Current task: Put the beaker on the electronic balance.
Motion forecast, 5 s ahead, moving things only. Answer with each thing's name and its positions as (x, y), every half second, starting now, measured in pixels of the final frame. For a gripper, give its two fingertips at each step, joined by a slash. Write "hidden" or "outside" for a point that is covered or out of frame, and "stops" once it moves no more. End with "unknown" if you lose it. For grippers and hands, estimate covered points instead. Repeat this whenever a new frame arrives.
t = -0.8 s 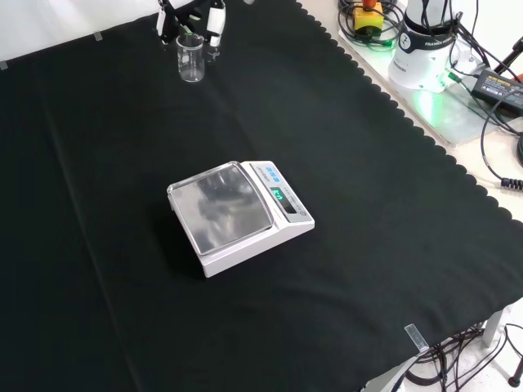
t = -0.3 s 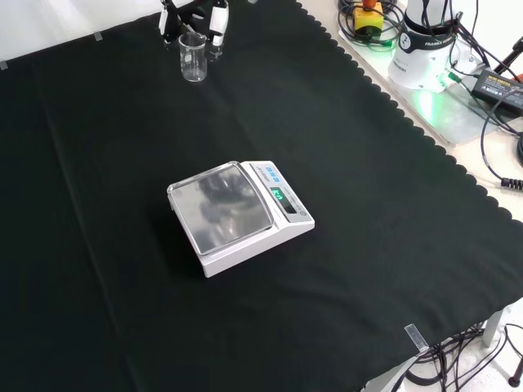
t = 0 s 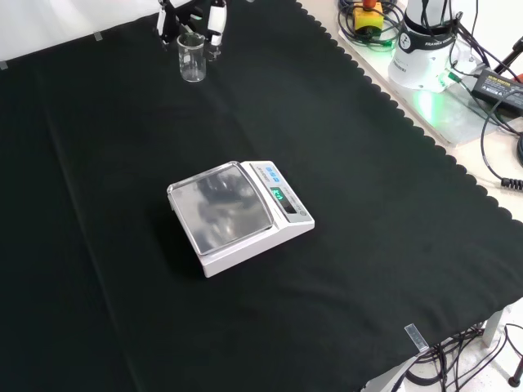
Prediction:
clear glass beaker: (192, 57) (189, 73) (193, 101) (199, 129) (209, 151) (211, 163) (214, 172) (215, 181) (214, 189) (212, 194) (212, 194)
robot gripper: (169, 46)/(212, 56) (165, 64)/(209, 70) (170, 95)/(215, 97) (174, 128)/(222, 123) (184, 152)/(233, 145) (188, 163)/(233, 159) (193, 172)/(235, 170) (194, 182)/(236, 180) (194, 190)/(235, 187) (192, 196)/(232, 194) (191, 198)/(231, 195)

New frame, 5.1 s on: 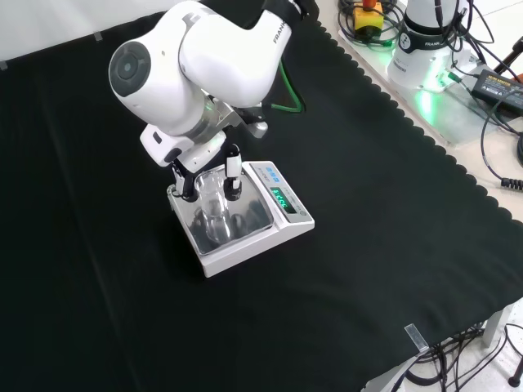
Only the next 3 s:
robot gripper: (191, 198)/(231, 195) (191, 193)/(231, 192) (189, 193)/(229, 195) (189, 193)/(229, 196) (187, 191)/(232, 195) (183, 182)/(234, 187) (178, 163)/(233, 169)

